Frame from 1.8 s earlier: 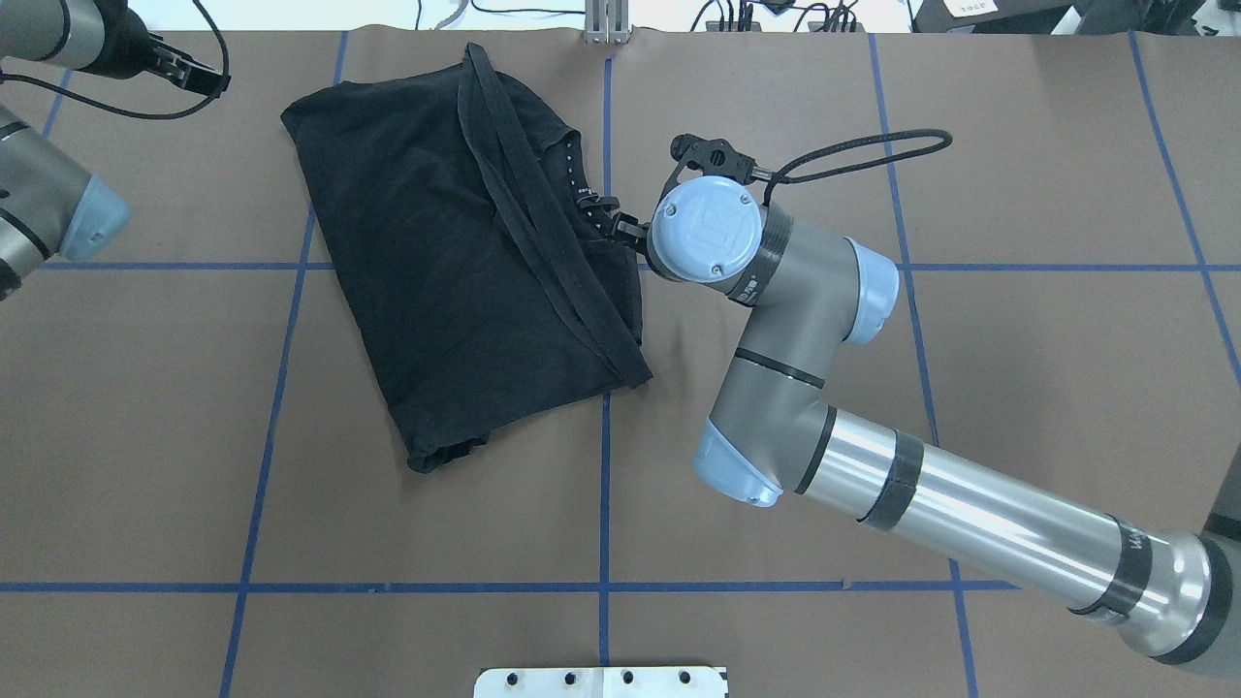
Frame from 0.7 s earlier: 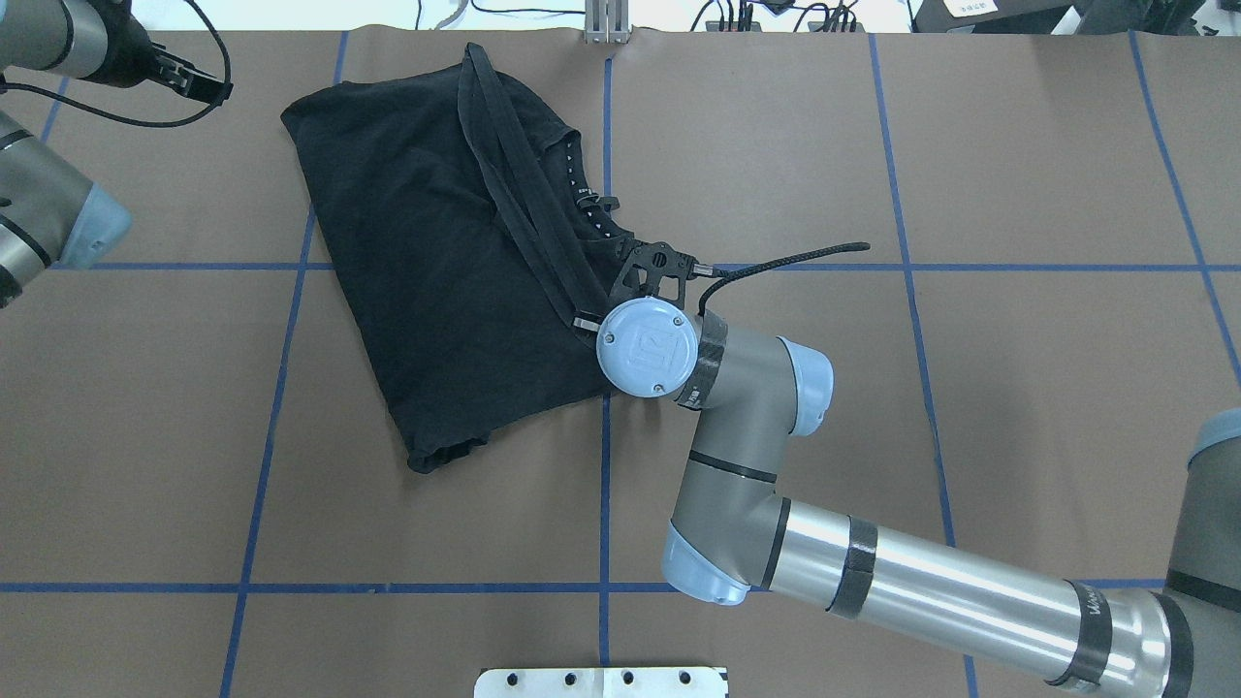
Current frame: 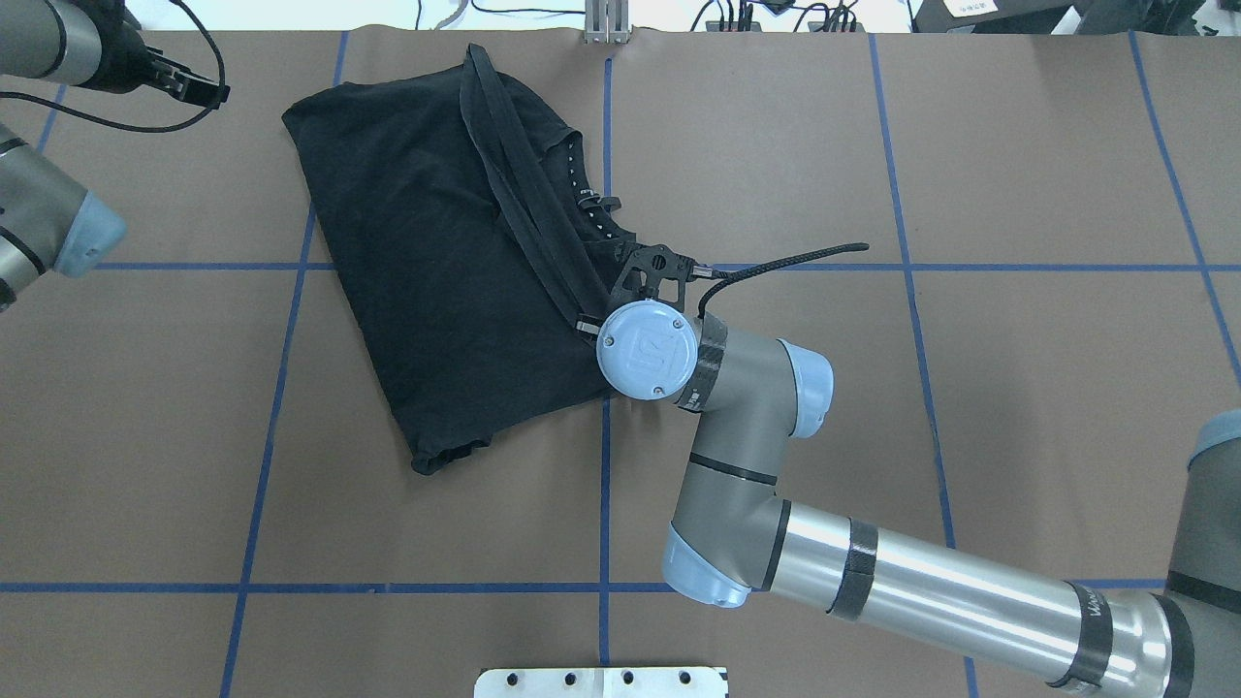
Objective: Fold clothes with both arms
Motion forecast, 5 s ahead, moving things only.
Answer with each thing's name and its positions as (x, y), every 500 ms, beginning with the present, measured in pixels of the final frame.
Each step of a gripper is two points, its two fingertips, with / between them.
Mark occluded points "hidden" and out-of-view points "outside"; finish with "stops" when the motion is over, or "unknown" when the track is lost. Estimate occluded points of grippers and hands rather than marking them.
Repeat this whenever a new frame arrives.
black T-shirt: (465, 258) (479, 267) (521, 322) (550, 365) (568, 394) (572, 409) stops
robot's left gripper: (162, 58)/(225, 93) (164, 60)/(227, 94) (165, 61)/(228, 94) (166, 61)/(229, 94) (172, 64)/(234, 97) (178, 68)/(239, 101) stops
robot's right gripper: (626, 337)/(632, 338) (650, 344)/(655, 345) (661, 435)/(666, 435) (682, 497)/(687, 497) (705, 529)/(710, 530) (699, 545)/(713, 547) (668, 481)/(741, 487) (614, 379)/(691, 380) (597, 344)/(667, 339) (627, 356)/(694, 345) (701, 363)/(769, 341)

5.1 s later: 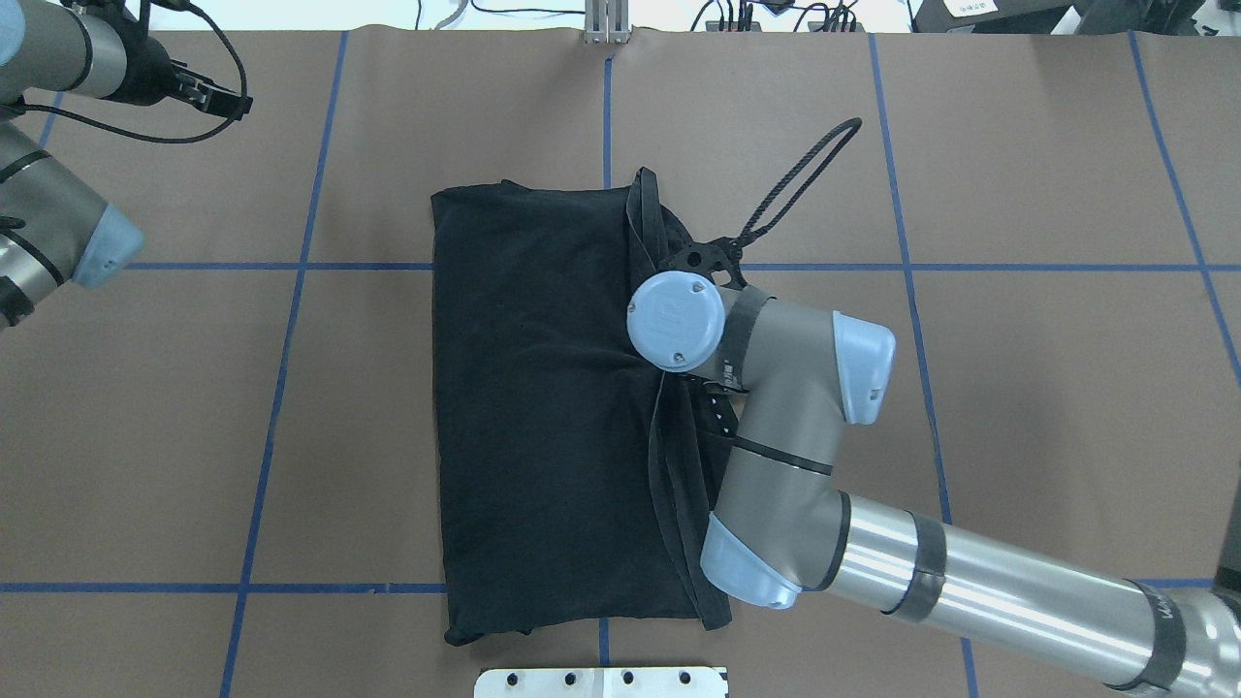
black T-shirt: (572, 409) (572, 409) (572, 409) (572, 409) (572, 409) (572, 409) (572, 409) (572, 409) (577, 411) (593, 416) (603, 419)
robot's left gripper: (187, 71)/(248, 104) (190, 71)/(252, 101) (256, 131)/(317, 146) (273, 171)/(337, 184) stops
robot's right gripper: (721, 365)/(789, 343) (743, 352)/(815, 330) (698, 343)/(777, 335) (651, 394)/(723, 392) (642, 435)/(701, 430) (646, 463)/(686, 459) (643, 465)/(679, 460) (671, 462)/(673, 462) (720, 458)/(720, 458) (748, 462)/(768, 458) (702, 428)/(770, 417)

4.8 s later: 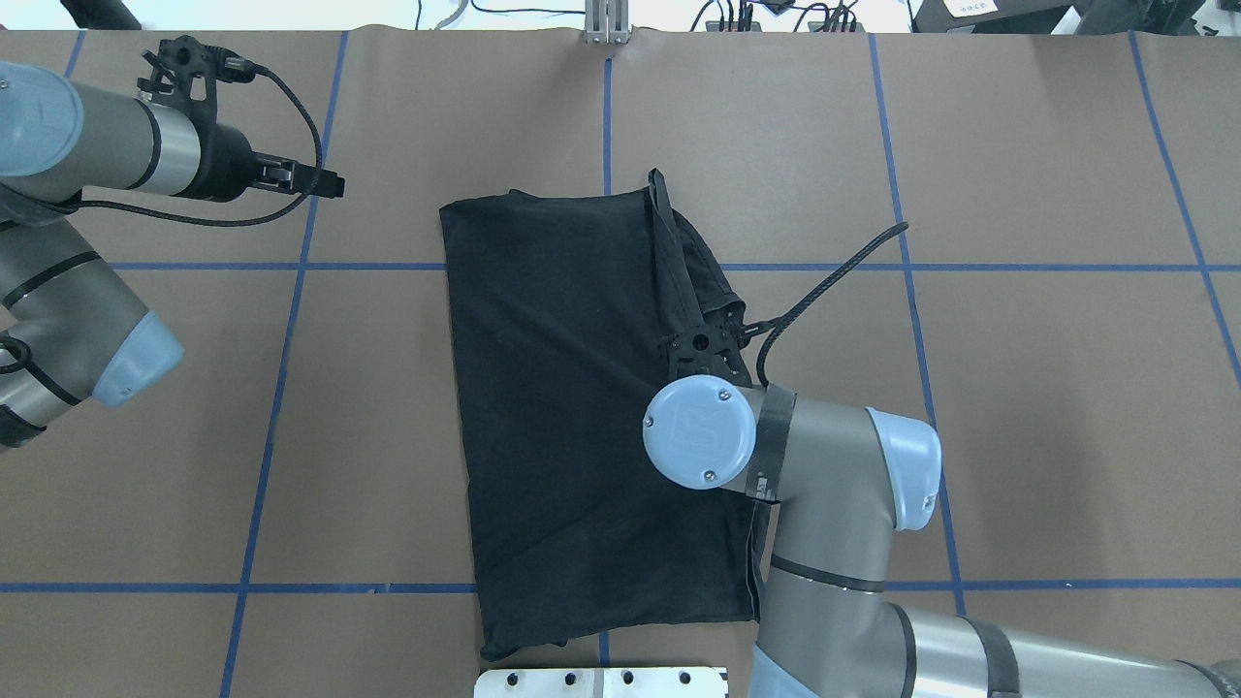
robot's left gripper: (277, 174)/(341, 188) (279, 176)/(343, 190) (278, 177)/(342, 190) (279, 177)/(343, 191) (282, 179)/(345, 193) (307, 201)/(371, 210) (348, 294)/(415, 299) (395, 441)/(466, 438) (421, 544)/(494, 536) (438, 612)/(508, 605) (457, 623)/(509, 618)
robot's right gripper: (709, 440)/(763, 430) (718, 447)/(795, 433) (714, 514)/(791, 502) (739, 535)/(816, 524) (779, 539)/(857, 527) (754, 484)/(837, 473) (753, 412)/(838, 399) (796, 393)/(878, 380) (816, 378)/(897, 365) stops

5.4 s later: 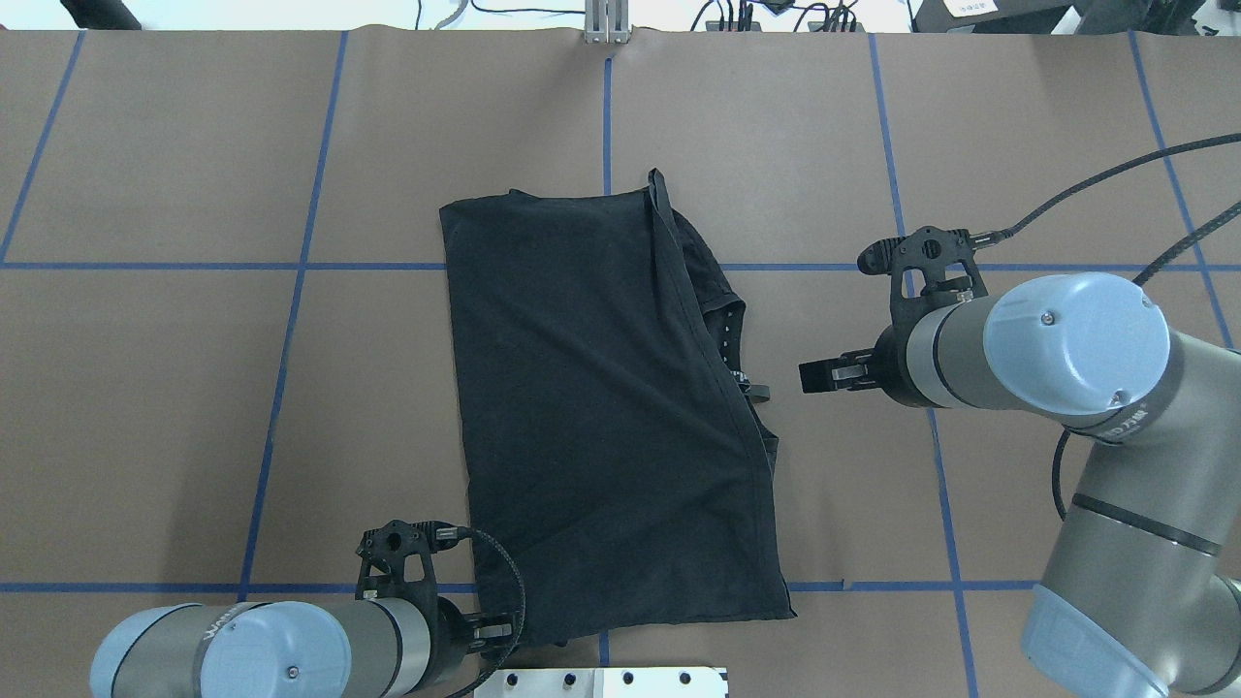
black T-shirt: (607, 421) (603, 419) (599, 418) (594, 416) (589, 415) (586, 415) (586, 415) (586, 415) (586, 415) (586, 415) (586, 403)
robot's left gripper: (474, 628)/(520, 623) (482, 628)/(519, 625) (493, 619)/(496, 619) (443, 599)/(445, 599) (438, 597)/(440, 597) (440, 600)/(442, 600) stops
robot's right gripper: (817, 376)/(898, 363) (816, 376)/(898, 363) (815, 374)/(897, 361) (801, 374)/(882, 364) (714, 388)/(792, 398) (689, 432)/(751, 450) (714, 454)/(762, 468) (719, 462)/(760, 473) (717, 467)/(744, 474) (725, 471)/(735, 473) (722, 471)/(731, 473)

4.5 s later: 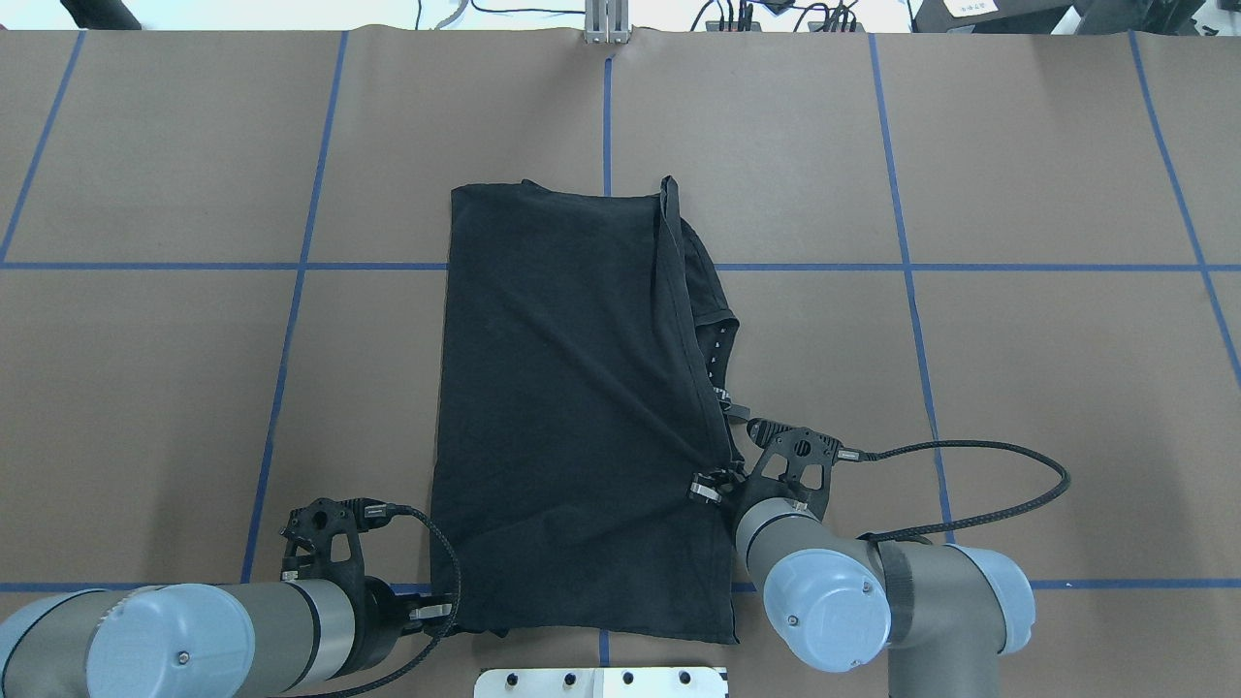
black T-shirt: (586, 415) (586, 402) (586, 389) (586, 376) (583, 336) (580, 295) (578, 253) (581, 224) stops
robot's left gripper: (443, 606)/(445, 605) (447, 605)/(449, 604) (446, 571)/(449, 570) (459, 446)/(462, 446) (445, 308)/(447, 308) (456, 229)/(458, 229) (460, 159)/(462, 159) (462, 130)/(468, 130) (444, 101)/(495, 105) (323, 97)/(387, 121) (298, 97)/(362, 125)
robot's right gripper: (725, 471)/(735, 473) (723, 471)/(730, 473) (717, 446)/(721, 447) (698, 374)/(702, 375) (694, 295)/(699, 296) (682, 252)/(686, 253) (690, 220)/(694, 222) (697, 219)/(701, 220) (655, 179)/(699, 193) (584, 177)/(656, 194) (544, 271)/(614, 262)

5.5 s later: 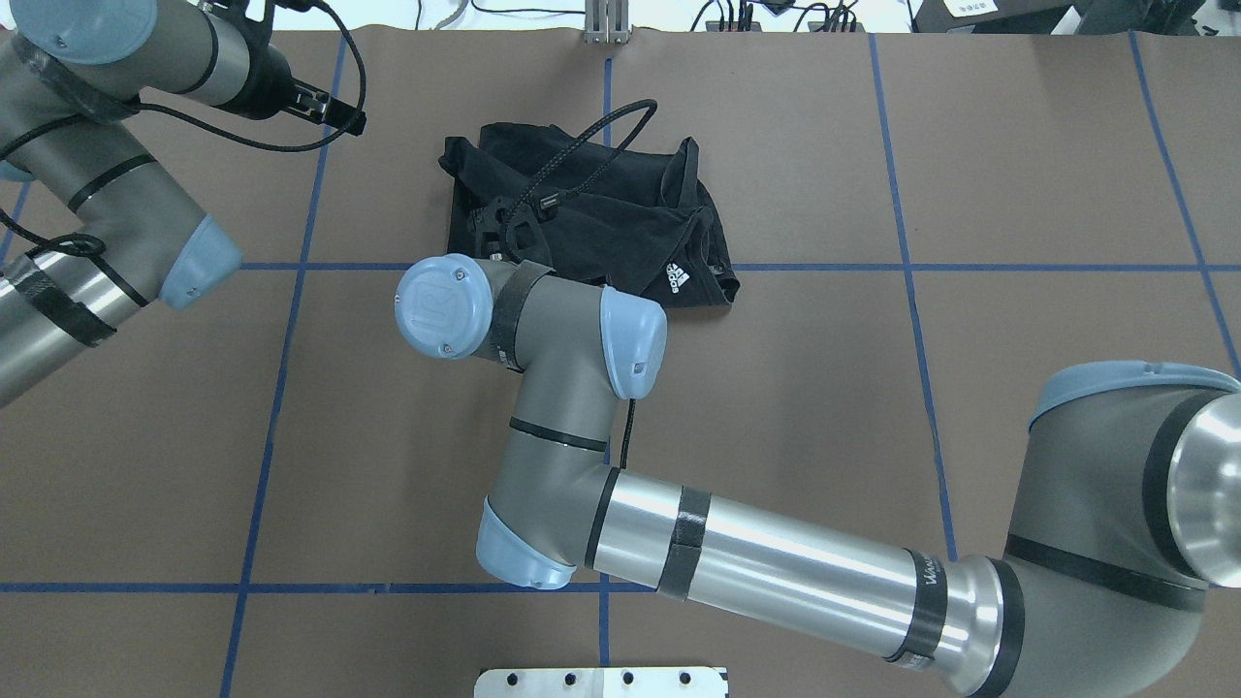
robot's right gripper: (567, 324)/(621, 306) (599, 329)/(631, 314) (621, 287)/(623, 286) (665, 180)/(667, 180) (716, 124)/(718, 123) (669, 105)/(702, 99) (583, 175)/(648, 163) (566, 253)/(622, 237) (572, 273)/(617, 256) (580, 274)/(618, 257) (604, 253)/(607, 252)

